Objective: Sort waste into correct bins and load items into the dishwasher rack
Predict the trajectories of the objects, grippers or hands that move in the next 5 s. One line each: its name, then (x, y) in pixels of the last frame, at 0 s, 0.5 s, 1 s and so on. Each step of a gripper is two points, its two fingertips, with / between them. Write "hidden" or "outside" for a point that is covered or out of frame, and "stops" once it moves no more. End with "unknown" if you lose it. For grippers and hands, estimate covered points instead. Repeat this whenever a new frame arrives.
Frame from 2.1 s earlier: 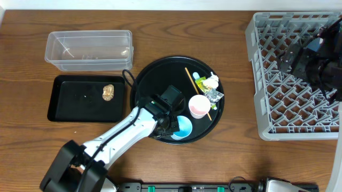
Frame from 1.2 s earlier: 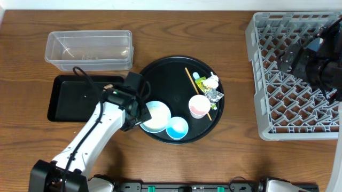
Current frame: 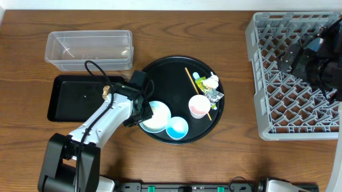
light blue bowl: (155, 117) (155, 115) (154, 111) (151, 109) (140, 102) (103, 96) (87, 94) (71, 93) (61, 91) (65, 89) (63, 85)
white rice: (156, 117) (156, 116) (155, 113) (151, 110) (140, 103) (104, 98) hidden hidden hidden (95, 104) (93, 103)
left gripper: (148, 116)/(137, 123) (147, 116)/(139, 121) (144, 115)/(141, 118) (141, 113)/(138, 115) (130, 108)/(126, 110) (97, 103)/(93, 106) (80, 99)/(77, 101) (64, 94)/(61, 96) (53, 90)/(50, 92) (57, 86)/(54, 88) (56, 82)/(53, 84)

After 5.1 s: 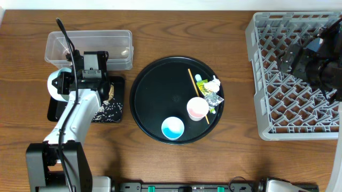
light blue bowl: (63, 85) (63, 86) (64, 85) (62, 85) (61, 83) (60, 82) (61, 83) (61, 84) (62, 87) (59, 81) (58, 79)
left gripper: (56, 81)/(52, 83) (56, 82)/(53, 84) (57, 81)/(53, 83) (56, 77)/(53, 80) (55, 74)/(52, 76) (55, 72)/(52, 75) (56, 73)/(53, 76) (57, 74)/(53, 76) (57, 76)/(54, 79) (54, 71)/(51, 74) (52, 71)/(49, 74)

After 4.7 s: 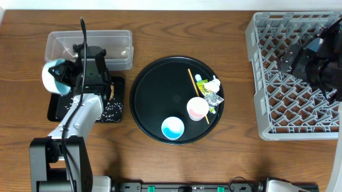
light blue bowl: (57, 77) (58, 81) (72, 75) (85, 70) (123, 85) (145, 101) (148, 106) (148, 106) (149, 105) (150, 107) (152, 108)
left gripper: (52, 68)/(49, 70) (52, 74)/(49, 76) (64, 76)/(61, 78) (76, 78)/(74, 80) (110, 90)/(107, 93) (130, 106)/(128, 109) (134, 110)/(132, 113) (134, 110)/(132, 113) (135, 110)/(133, 113) (137, 113)/(134, 115) (138, 114)/(136, 117)
right gripper: (281, 55)/(279, 67) (281, 55)/(279, 67) (281, 55)/(279, 67) (281, 55)/(279, 67) (281, 55)/(279, 67) (281, 55)/(279, 67) (280, 55)/(278, 67) (262, 66)/(270, 76) (215, 81)/(224, 90) (179, 88)/(183, 104) (167, 91)/(168, 110)

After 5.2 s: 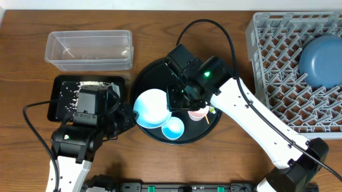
light blue bowl: (153, 109) (155, 114) (151, 104) (151, 117) (144, 111) (142, 109) stops
left gripper: (138, 114)/(136, 117) (141, 112)/(138, 119) (138, 109)/(138, 117) (125, 108)/(130, 118) (100, 121)/(106, 128) (97, 126)/(104, 133) (99, 129)/(106, 135) stops
right gripper: (169, 91)/(170, 110) (169, 91)/(170, 109) (171, 90)/(172, 109) (167, 86)/(168, 104) (152, 89)/(153, 106) (145, 94)/(149, 111) (143, 97)/(148, 113) (141, 97)/(146, 110) (140, 95)/(145, 107) (143, 92)/(147, 106) (190, 106)/(190, 124)

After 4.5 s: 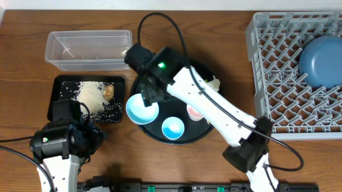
light blue cup: (173, 129) (173, 129) (173, 129) (173, 129) (173, 129) (173, 129) (171, 128) (171, 126) (178, 122) (184, 117) (178, 104)
left gripper: (99, 129)/(106, 135) (99, 129)/(106, 135) (99, 129)/(106, 135) (105, 123)/(111, 130) (132, 115)/(139, 124) (162, 127)/(161, 138) (168, 127)/(160, 134) (167, 125)/(162, 130) (171, 121)/(167, 126) (175, 117)/(173, 121) (168, 106)/(166, 110)
right gripper: (143, 92)/(147, 106) (190, 106)/(190, 124) (237, 121)/(234, 143) (241, 126)/(238, 149) (235, 121)/(232, 144) (226, 120)/(223, 141) (221, 122)/(219, 143) (215, 119)/(213, 138) (201, 115)/(200, 128) (187, 111)/(187, 117) (198, 92)/(198, 97)

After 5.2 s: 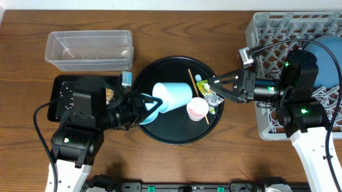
light blue cup: (172, 97) (184, 91) (185, 88) (189, 85) (192, 83) (192, 83) (193, 82) (193, 81) (193, 79) (194, 78) (192, 76)
left gripper: (162, 100)/(160, 104) (168, 93)/(168, 98) (170, 91)/(170, 95) (173, 88)/(173, 93) (176, 85)/(176, 91) (176, 85)/(176, 91) (176, 84)/(176, 90) (177, 83)/(177, 89) (177, 82)/(177, 87) (178, 80)/(178, 86) (175, 78)/(175, 83)
right gripper: (208, 81)/(209, 87) (209, 84)/(208, 95) (213, 82)/(208, 94) (207, 76)/(207, 94) (201, 71)/(206, 93) (195, 71)/(202, 92) (193, 71)/(201, 92) (192, 71)/(200, 92) (190, 70)/(199, 92) (196, 68)/(204, 90) (201, 66)/(207, 87)

